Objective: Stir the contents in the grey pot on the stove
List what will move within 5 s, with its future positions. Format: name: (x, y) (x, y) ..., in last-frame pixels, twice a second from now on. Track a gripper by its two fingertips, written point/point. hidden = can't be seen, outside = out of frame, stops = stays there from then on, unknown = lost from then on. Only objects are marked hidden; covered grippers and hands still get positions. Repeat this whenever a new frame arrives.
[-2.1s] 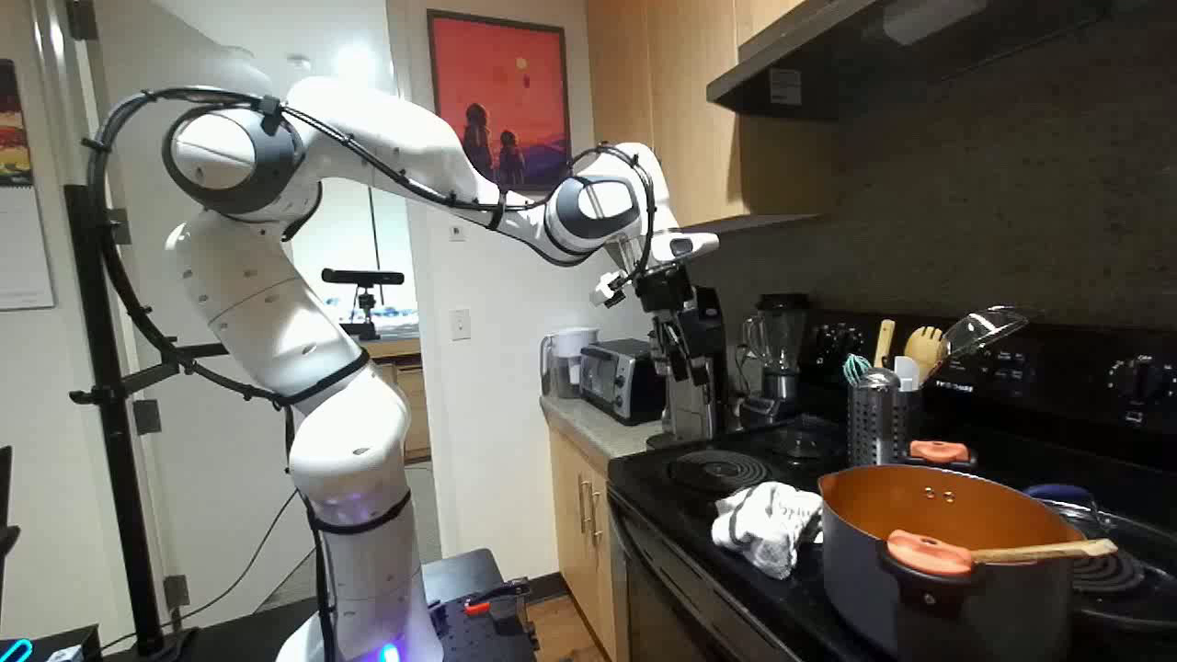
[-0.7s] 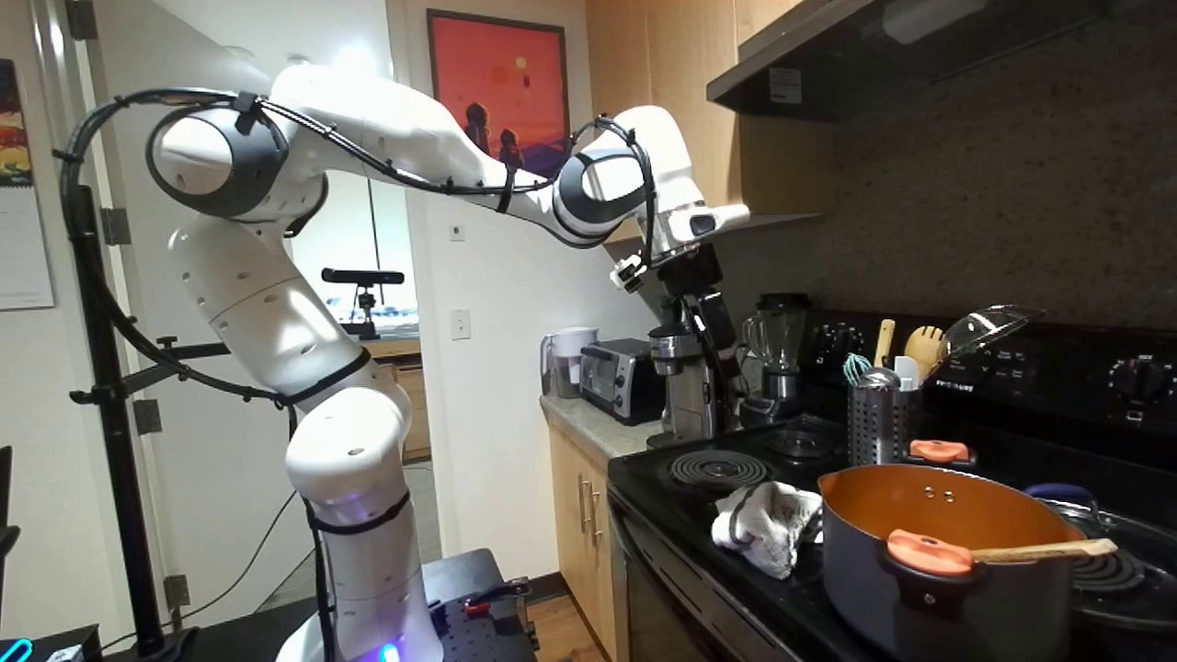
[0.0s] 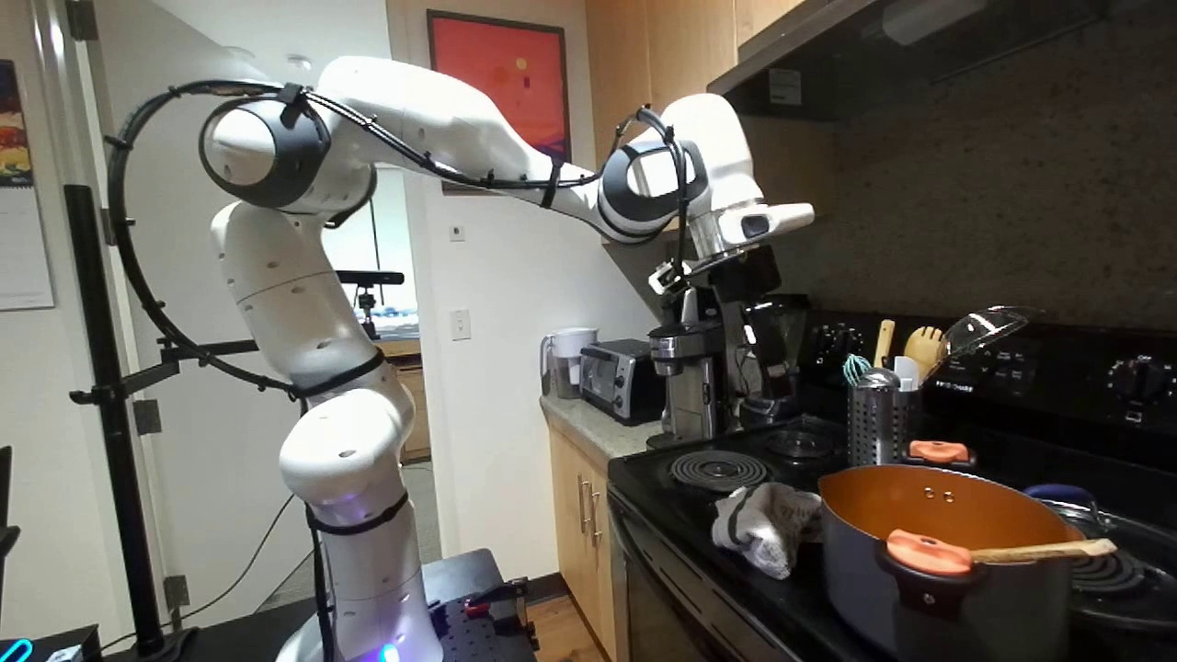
gripper: (785, 393)/(772, 379) (865, 434)/(852, 408) (885, 409)/(845, 392) (884, 408)/(841, 393) (953, 438)/(905, 416) (1017, 508)/(965, 468) (1045, 551)/(998, 494) (1088, 583)/(1043, 513) (1119, 558)/(1085, 511) (1093, 564)/(1058, 512) (1092, 574)/(1049, 509)

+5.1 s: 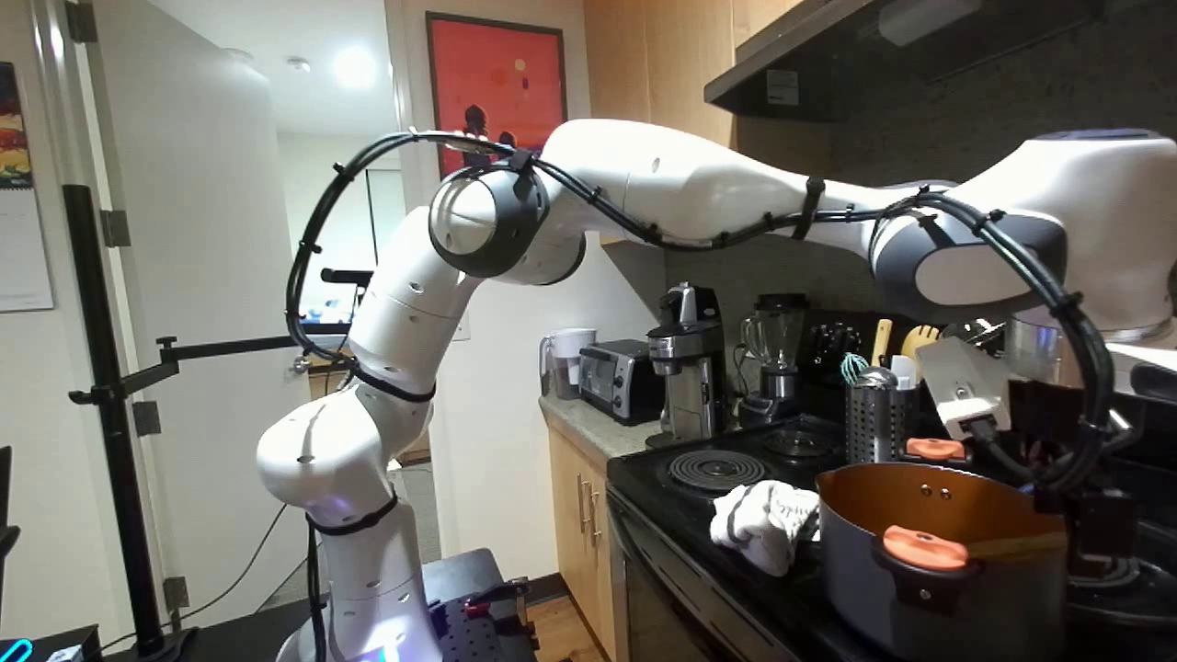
wooden spoon: (993, 555) (997, 549) (1002, 542) (1007, 522) (992, 466) (984, 437) (984, 438) (1012, 449) (1050, 469) (1033, 466) (1017, 464)
gripper: (1091, 572)/(1051, 511) (1084, 547)/(1070, 526) (1083, 529)/(1077, 520) (1089, 489)/(1082, 481) (1079, 405)/(1071, 399) (1065, 365)/(1057, 359) (1052, 364)/(1045, 359) (1087, 379)/(1079, 373) (1146, 392)/(1136, 385) outside/(1171, 394) (1156, 386)/(1146, 380)

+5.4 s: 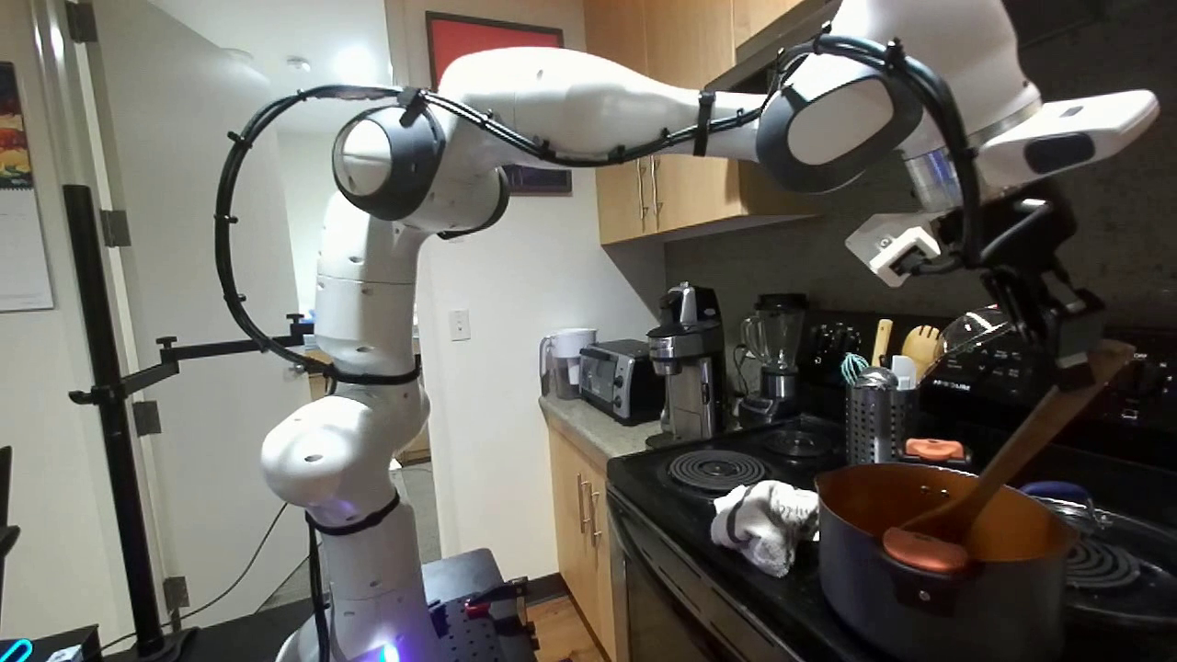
wooden spoon: (1004, 462) (935, 443) (927, 434) (942, 439) (992, 450) (1050, 463) (1081, 467) (1046, 467) (988, 466) (938, 453) (914, 442)
gripper: (1084, 384)/(1075, 378) (995, 369)/(988, 365) (976, 353)/(969, 350) (991, 358)/(983, 355) (1029, 357)/(1022, 354) (1116, 374)/(1106, 370) outside/(1167, 357) (1119, 372)/(1109, 367) (1047, 393)/(1039, 389) (988, 376)/(981, 372) (960, 363)/(953, 360)

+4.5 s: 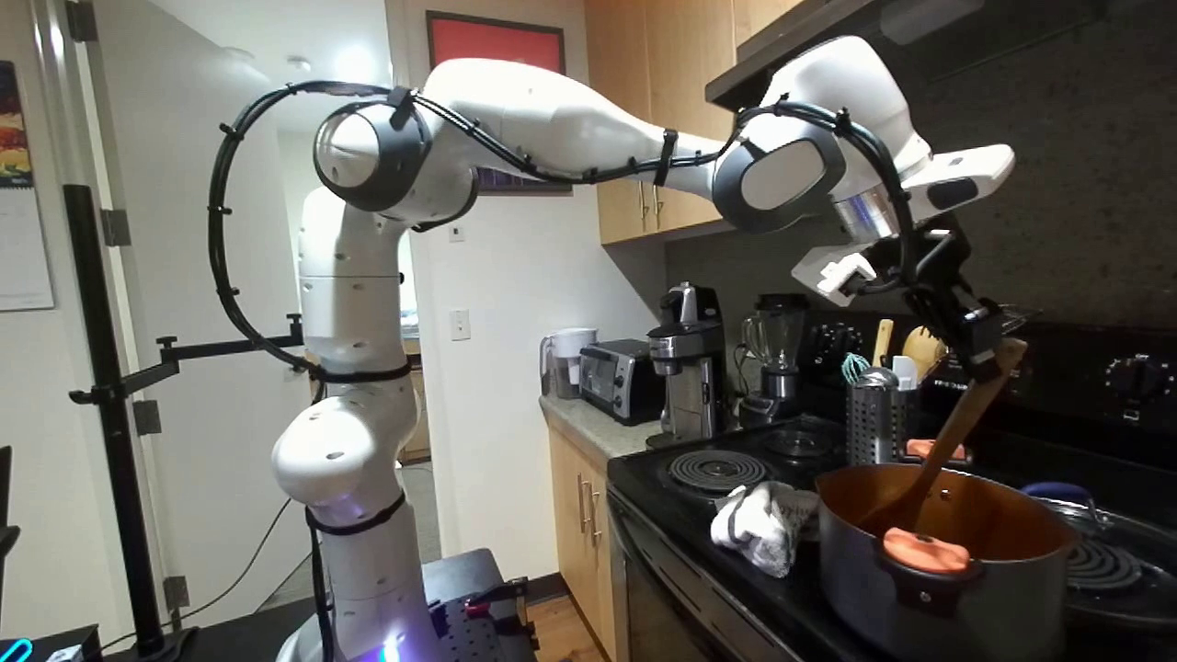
wooden spoon: (940, 454) (912, 441) (942, 443) (1001, 450) (1052, 457) (1063, 465) (1030, 471) (972, 464) (922, 449) (914, 442) (948, 448)
gripper: (992, 376)/(984, 372) (959, 364)/(953, 361) (986, 362)/(979, 359) (1044, 360)/(1036, 357) (1113, 358)/(1103, 354) (1137, 358)/(1126, 354) (1085, 383)/(1075, 379) (1016, 390)/(1008, 386) (959, 371)/(952, 368) (948, 364)/(941, 361) (987, 358)/(980, 356)

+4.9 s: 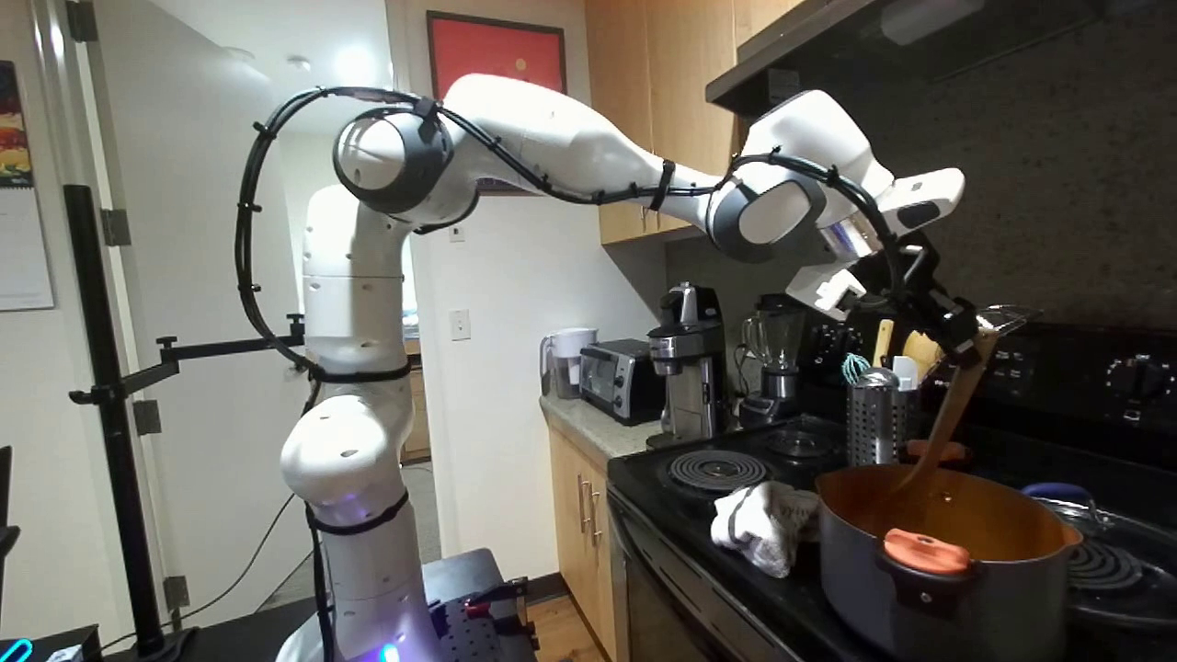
wooden spoon: (934, 445) (987, 457) (1039, 470) (1071, 481) (1020, 488) (958, 476) (914, 454) (912, 451) (911, 449) (916, 447) (932, 449)
gripper: (973, 361)/(966, 359) (1036, 353)/(1029, 350) (1120, 382)/(1110, 378) (1127, 385)/(1116, 382) (1060, 411)/(1050, 409) (986, 401)/(977, 399) (933, 380)/(926, 379) (924, 389)/(917, 388) (930, 378)/(923, 377) (939, 381)/(933, 379) (959, 374)/(953, 372)

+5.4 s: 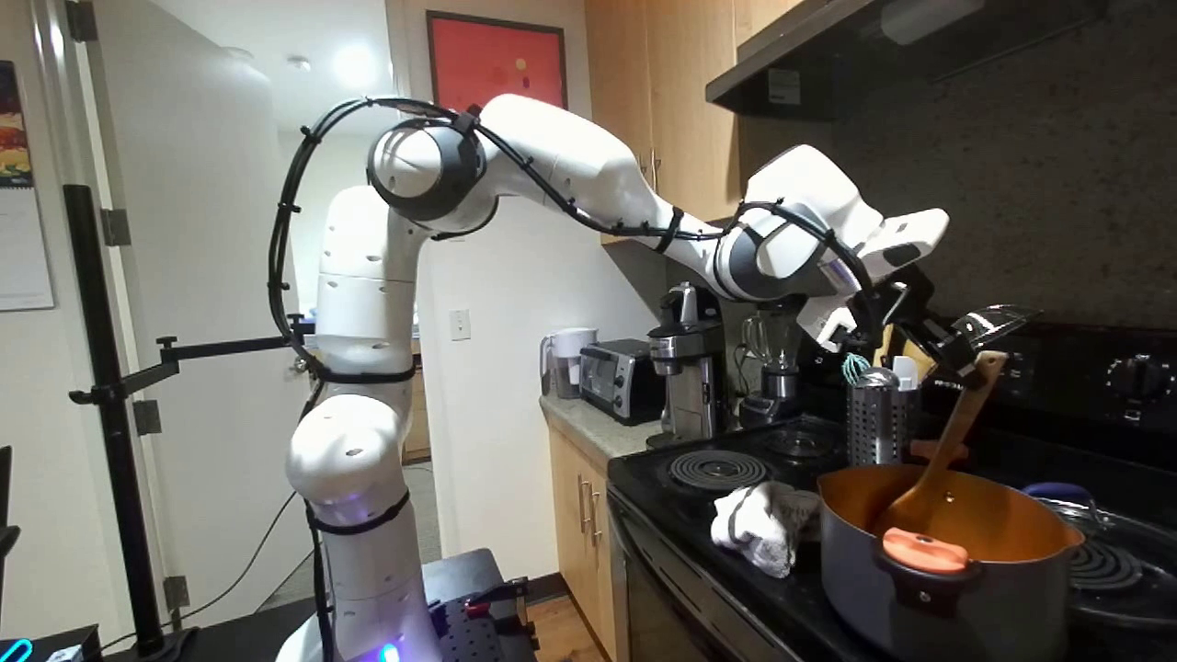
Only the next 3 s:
wooden spoon: (945, 451) (963, 459) (994, 481) (1032, 511) (1057, 533) (1006, 531) (1006, 531)
gripper: (978, 383)/(973, 380) (1003, 398)/(997, 395) (1032, 425)/(1026, 421) (1089, 471)/(1083, 466) (1148, 493)/(1137, 484) (1172, 494)/(1128, 461) (1157, 431)/(1102, 395)

